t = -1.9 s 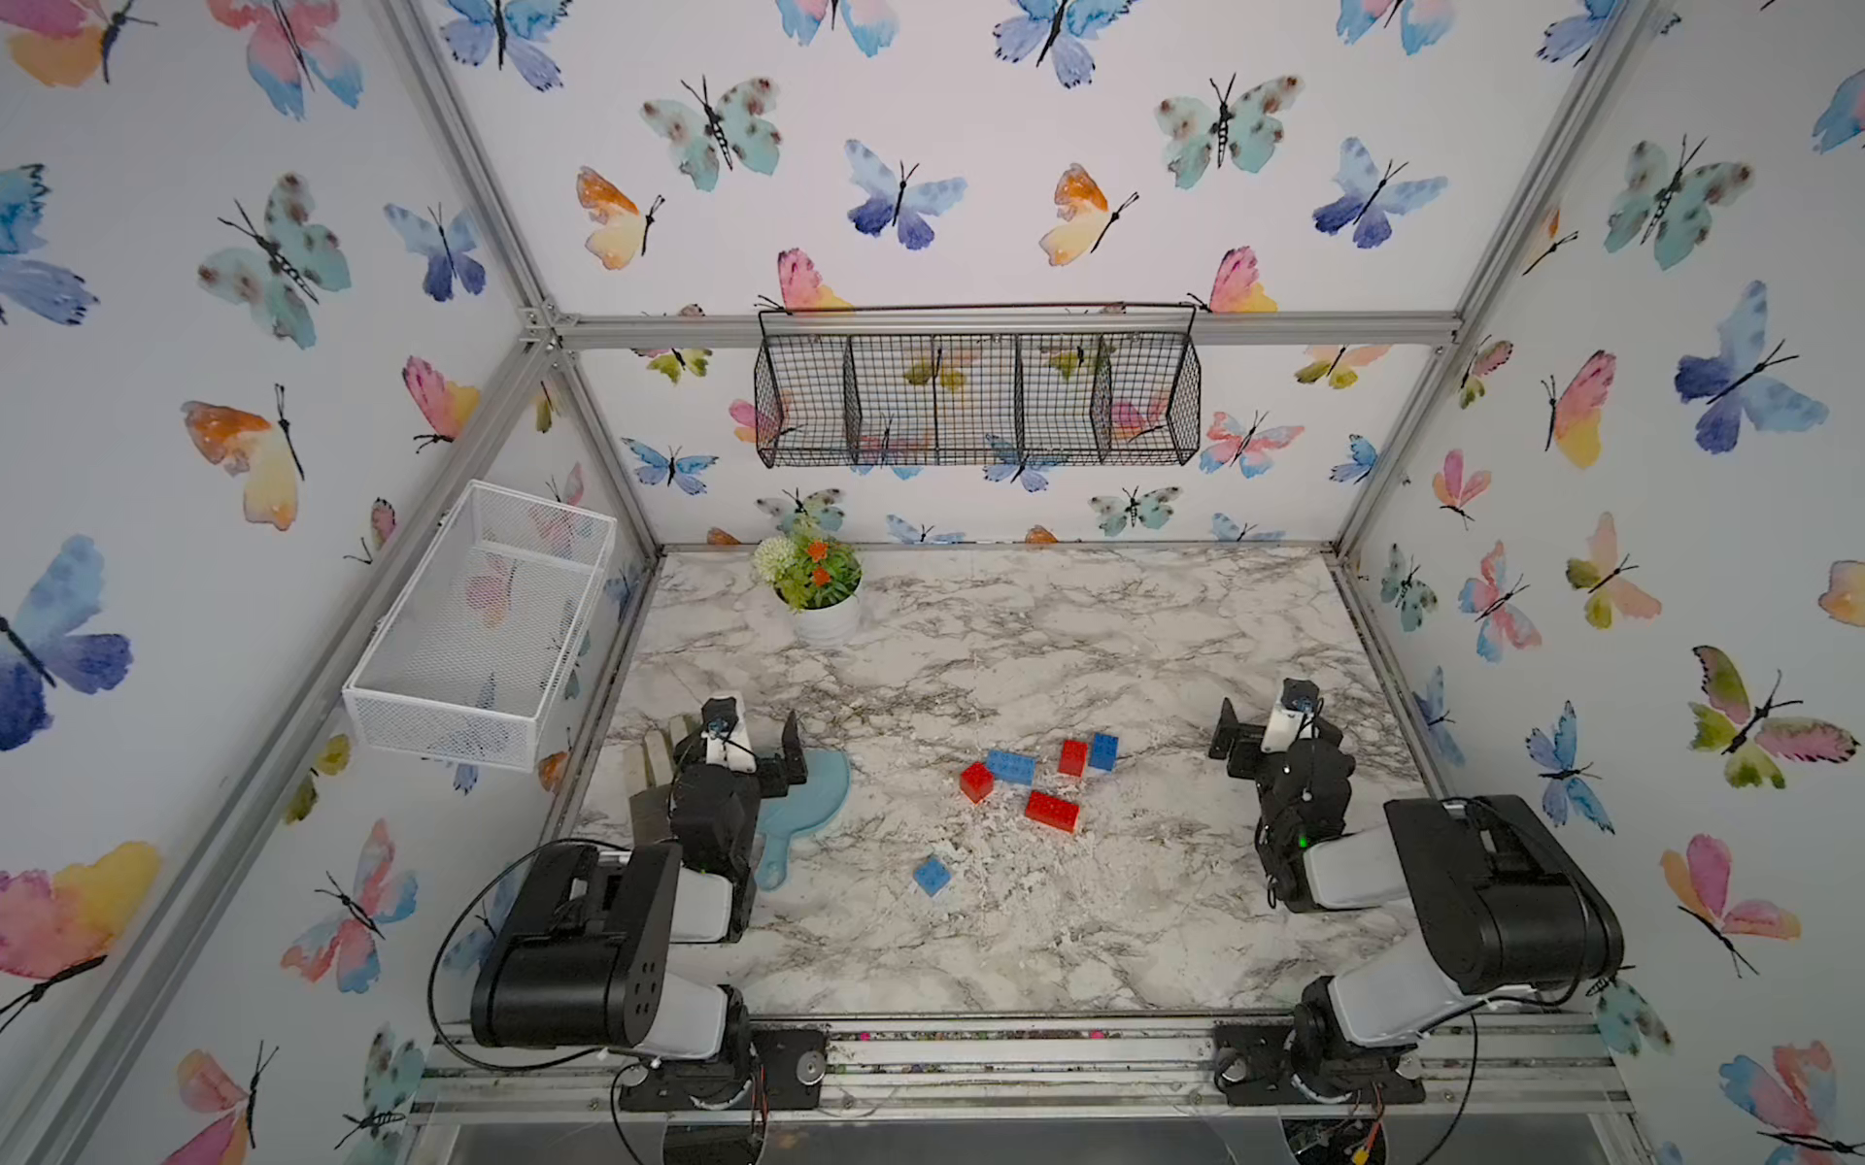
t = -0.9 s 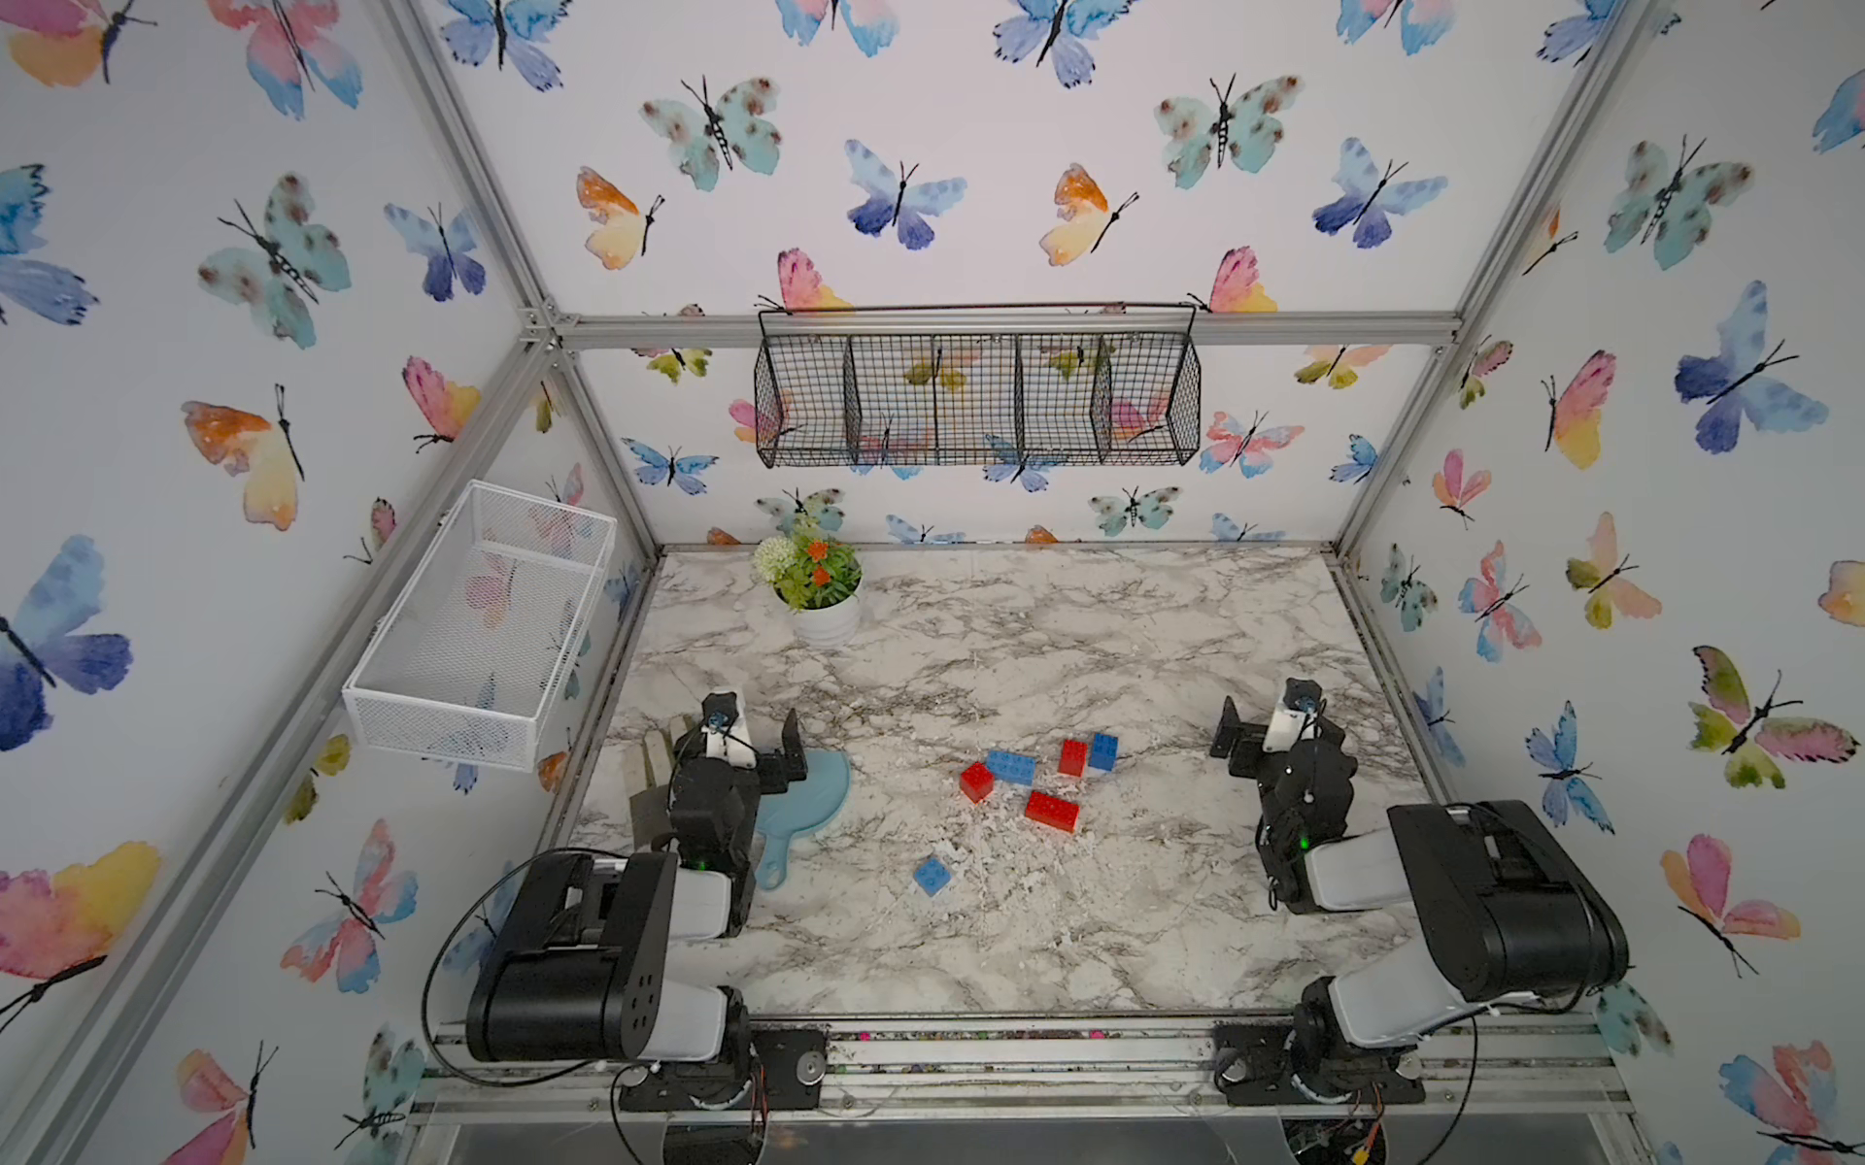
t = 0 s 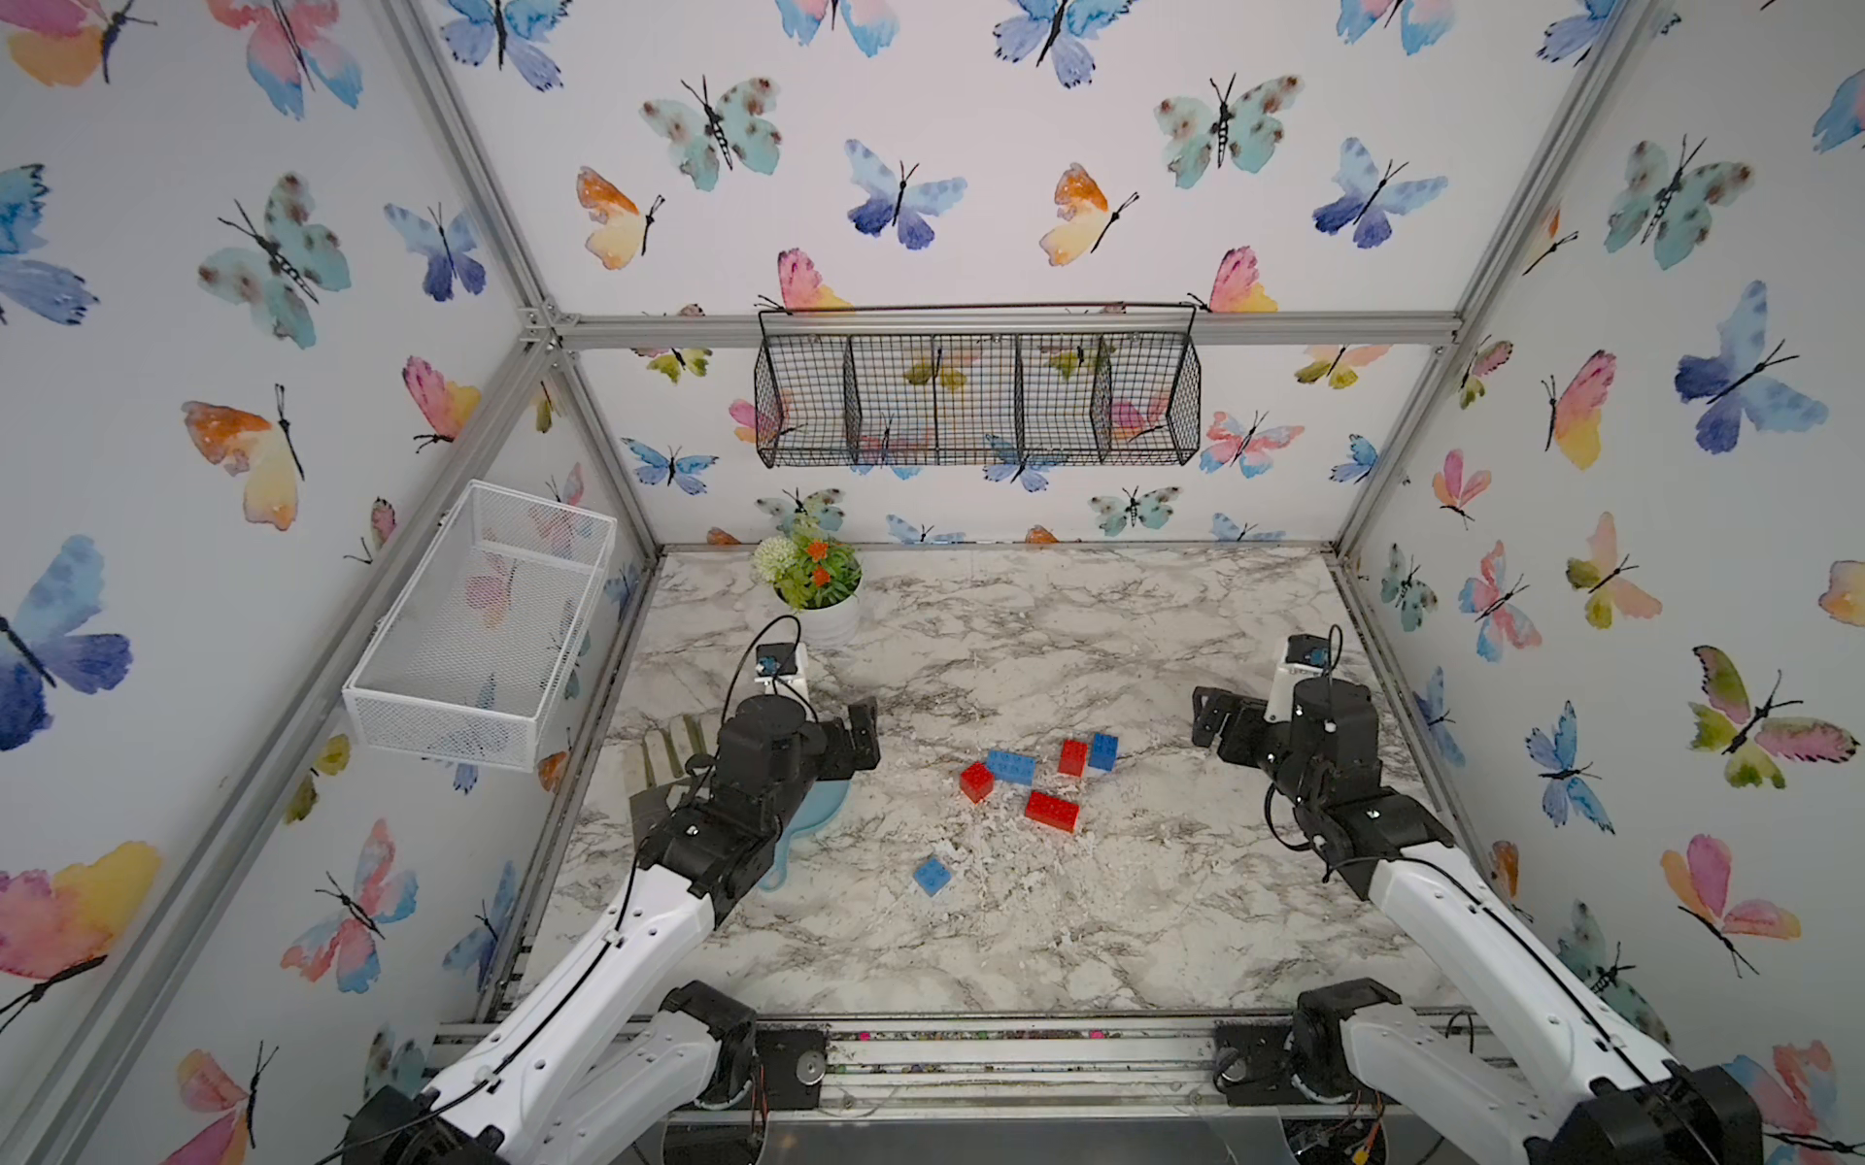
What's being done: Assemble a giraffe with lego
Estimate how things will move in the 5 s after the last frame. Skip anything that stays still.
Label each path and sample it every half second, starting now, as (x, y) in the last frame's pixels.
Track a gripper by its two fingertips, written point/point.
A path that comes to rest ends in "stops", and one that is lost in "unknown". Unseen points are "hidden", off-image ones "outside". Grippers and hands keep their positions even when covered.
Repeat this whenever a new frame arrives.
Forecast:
robot's left gripper: (795, 710)/(872, 704) (824, 799)/(897, 791) (841, 818)/(913, 813) (849, 833)/(919, 825) (854, 838)/(923, 830) (858, 840)/(926, 833) (881, 832)/(950, 823) (909, 819)/(972, 798) (941, 798)/(996, 768) stops
robot's right gripper: (1193, 694)/(1264, 707) (1097, 795)/(1165, 799) (1057, 816)/(1128, 827) (1029, 794)/(1098, 810) (1022, 797)/(1089, 811) (1033, 800)/(1080, 809) (1045, 799)/(1094, 804) (1060, 805)/(1110, 809) (1071, 811)/(1120, 816) stops

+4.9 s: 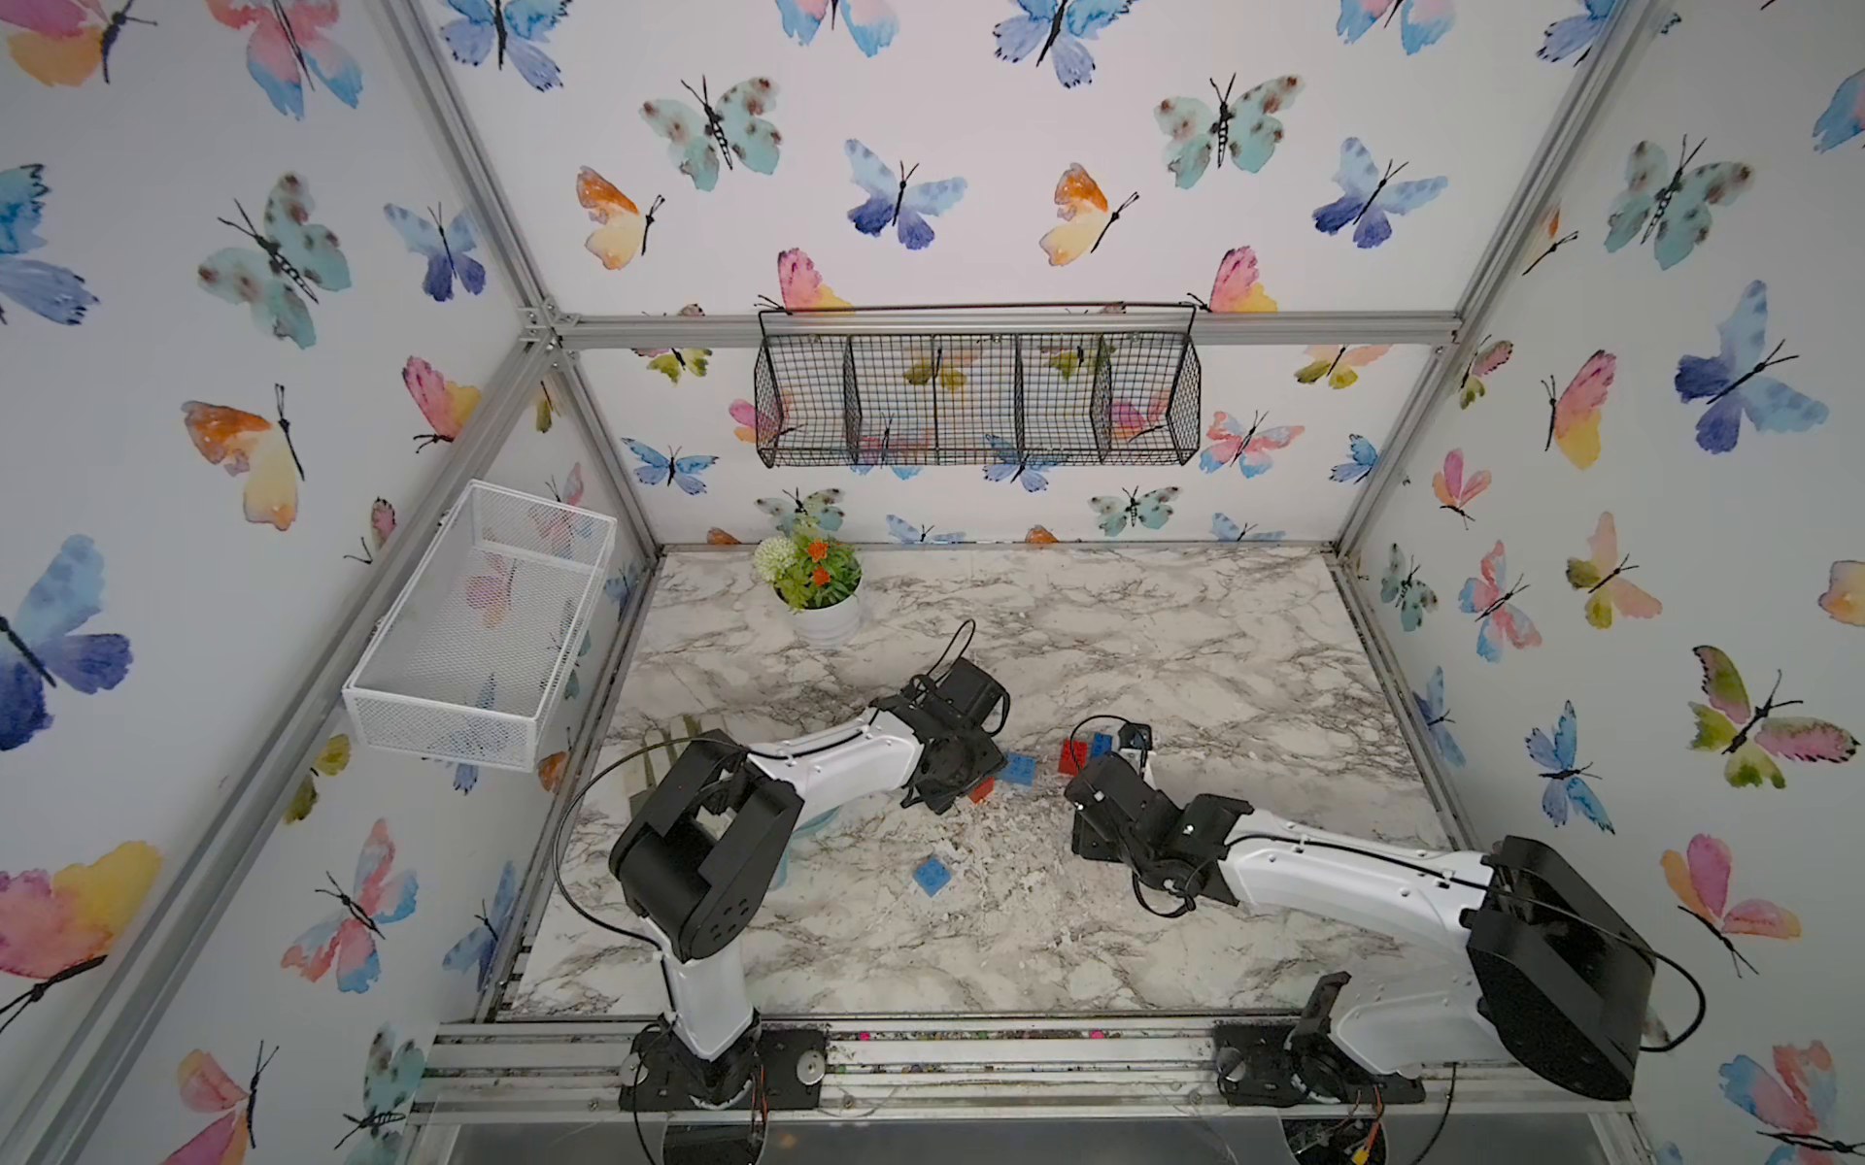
small red lego brick: (976, 781) (976, 783) (1002, 820) (1017, 842) (1017, 842) (1017, 842) (1017, 842) (1017, 842) (1017, 843) hidden hidden
robot's left gripper: (952, 790)/(988, 762) (958, 788)/(980, 772) (988, 831)/(1013, 820) (984, 845)/(1040, 825) (916, 797)/(981, 777) (876, 795)/(942, 788) (874, 807)/(938, 800) stops
robot's right gripper: (1079, 815)/(1129, 819) (1079, 814)/(1129, 819) (1083, 808)/(1133, 812) (1087, 815)/(1138, 816) (1054, 817)/(1103, 814) (1018, 814)/(1066, 807) (1006, 830)/(1054, 818) stops

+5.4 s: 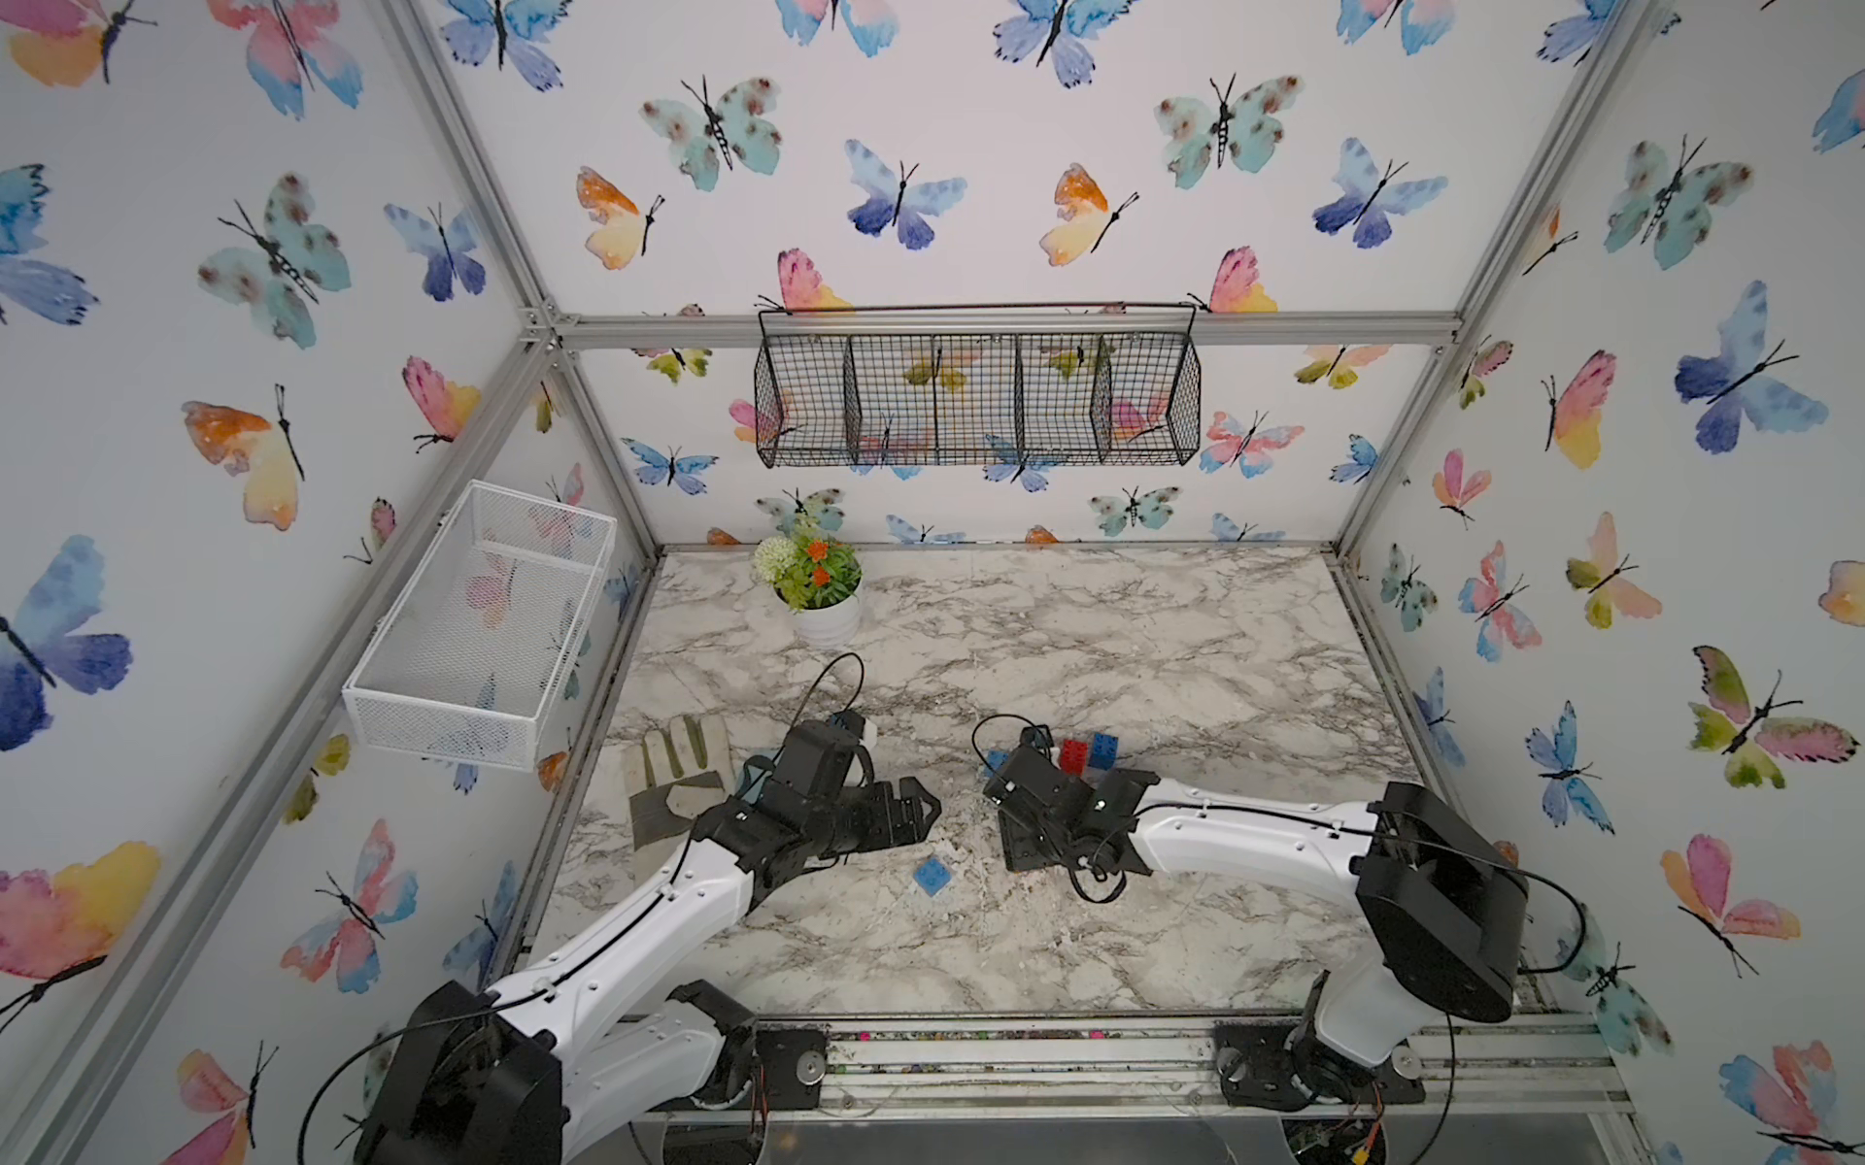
small red lego brick: (1072, 757) (1072, 757) (1072, 757) (1072, 757) (1072, 757) (1072, 757) hidden hidden hidden hidden (1067, 845)
robot's left gripper: (876, 819)/(937, 808) (875, 823)/(936, 811) (876, 824)/(937, 812) (919, 817)/(978, 809) (1002, 766)/(1055, 767) (1043, 741)/(1092, 749) (1051, 742)/(1093, 751) (1057, 753)/(1078, 759) (1042, 804)/(1066, 810) (1053, 843)/(1080, 845) (1044, 831)/(1091, 834)
robot's right gripper: (1008, 839)/(1057, 830) (1005, 837)/(1054, 826) (1010, 839)/(1060, 829) (1051, 815)/(1102, 807) (1127, 814)/(1179, 815) (1140, 823)/(1192, 826) stops

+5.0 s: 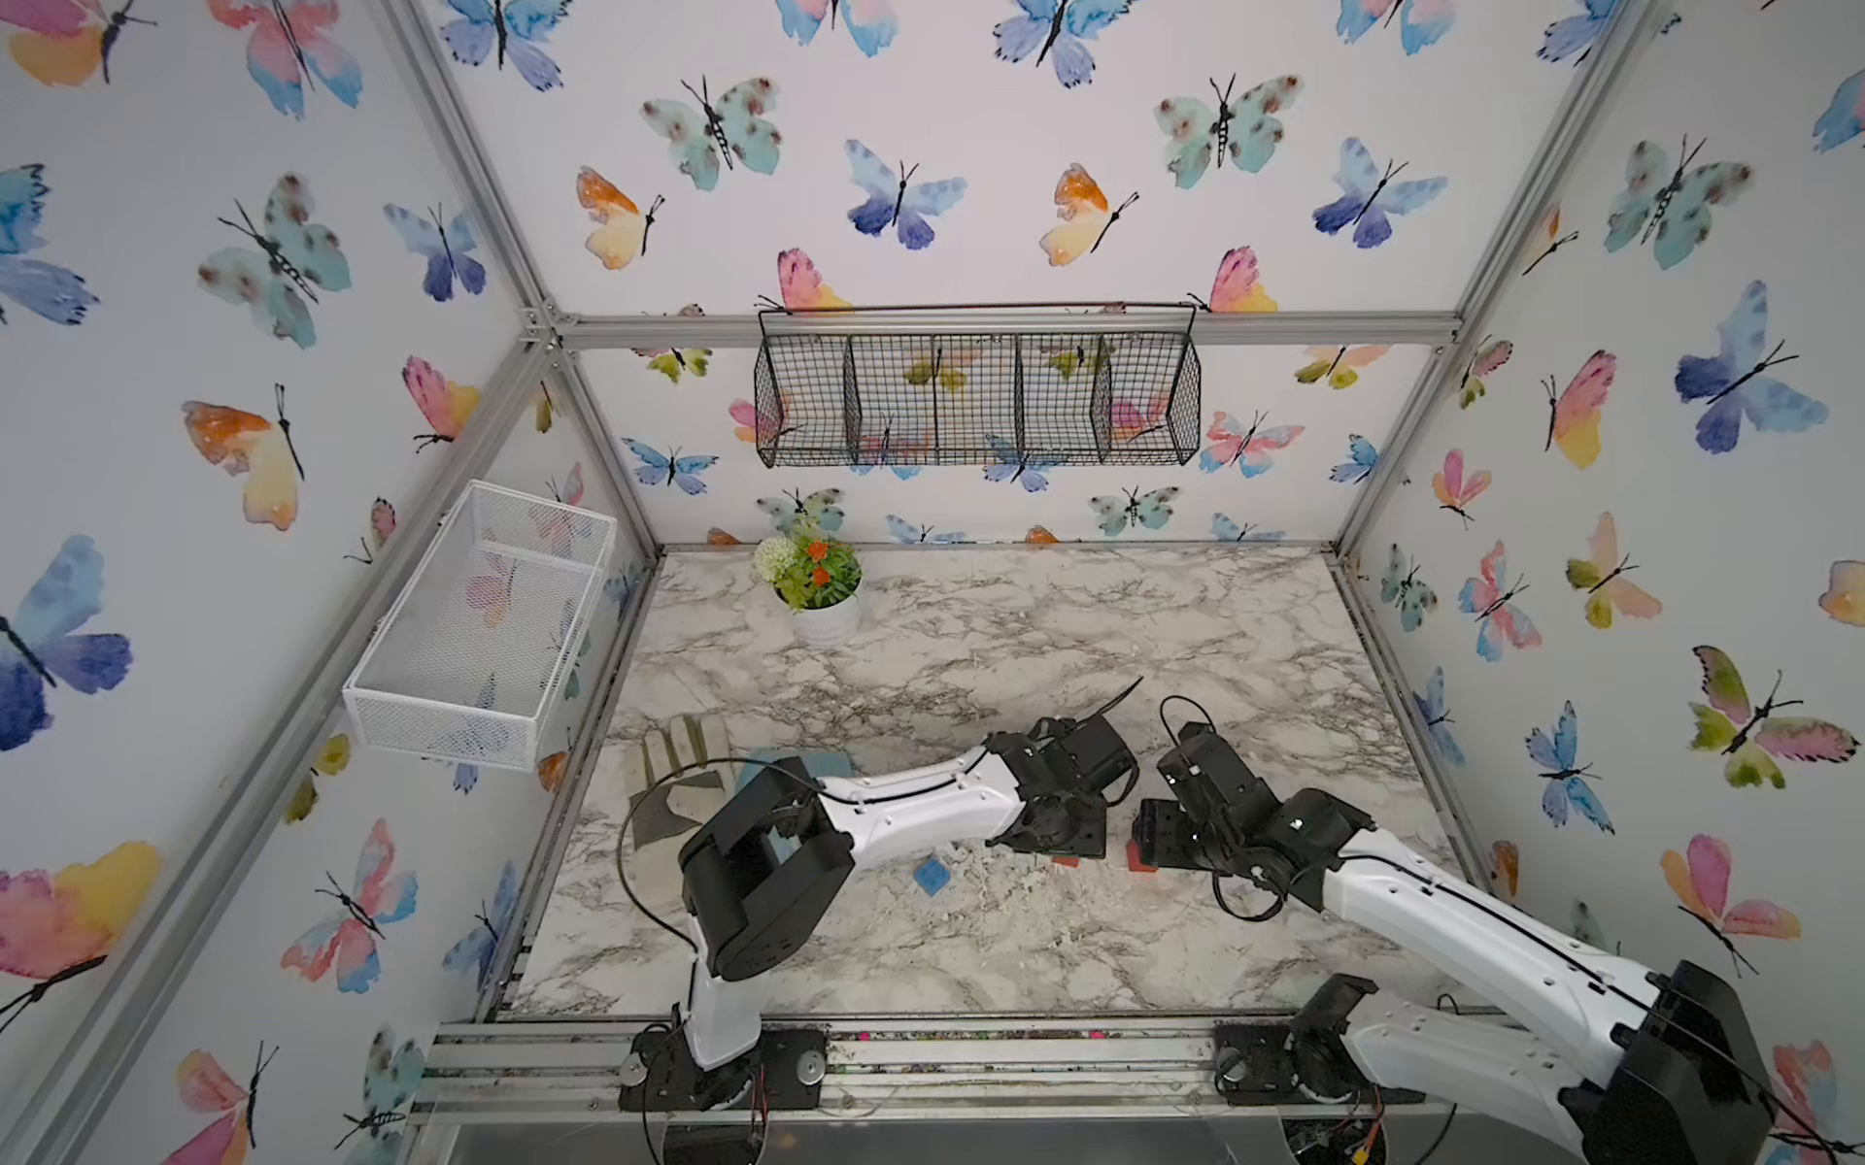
long red lego brick: (1151, 845) (1099, 822) (1043, 824) hidden hidden hidden hidden hidden hidden hidden hidden
small red lego brick: (1139, 853) (1087, 833) (1027, 835) (1008, 842) hidden hidden hidden hidden hidden hidden hidden
robot's left gripper: (1044, 831)/(1091, 834) (936, 789)/(986, 785) (866, 790)/(919, 784) (860, 803)/(912, 797) (868, 800)/(918, 795) (872, 800)/(921, 795) (874, 803)/(923, 797) (878, 814)/(930, 809) (901, 823)/(949, 822) (917, 826)/(961, 827) (918, 825)/(962, 826)
robot's right gripper: (1137, 829)/(1188, 833) (1089, 802)/(1137, 805) (1011, 809)/(1059, 806) (1005, 818)/(1056, 811) (1025, 825)/(1074, 815) (1039, 830)/(1090, 819) (1027, 839)/(1077, 827) stops

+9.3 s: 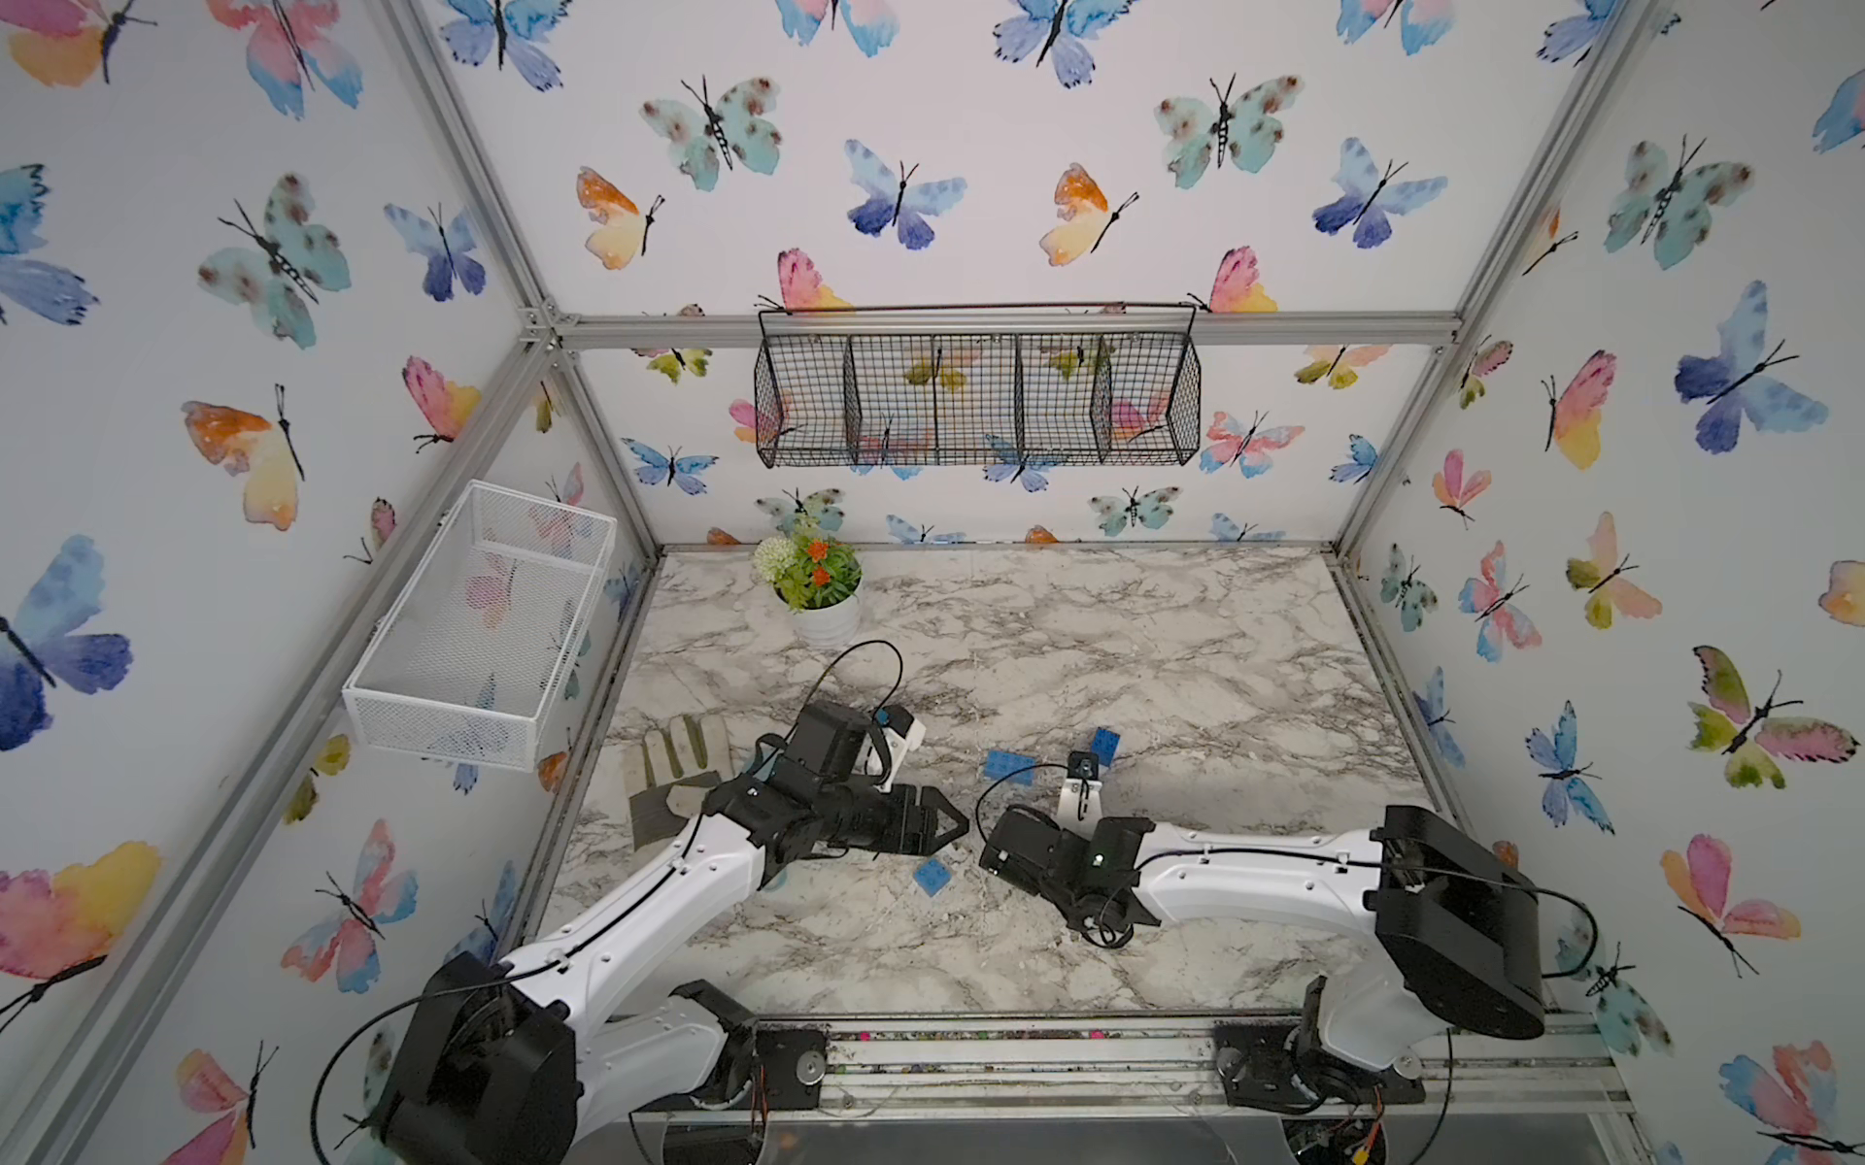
robot's right gripper: (1040, 838)/(1092, 843) (1037, 836)/(1089, 841) (1035, 836)/(1086, 843) (1034, 836)/(1085, 843) (1010, 825)/(1062, 830) (1006, 839)/(1057, 840) (1005, 839)/(1057, 839) (1003, 841)/(1055, 840) (999, 841)/(1058, 839) (1007, 820)/(1076, 819) (1075, 864)/(1148, 860)

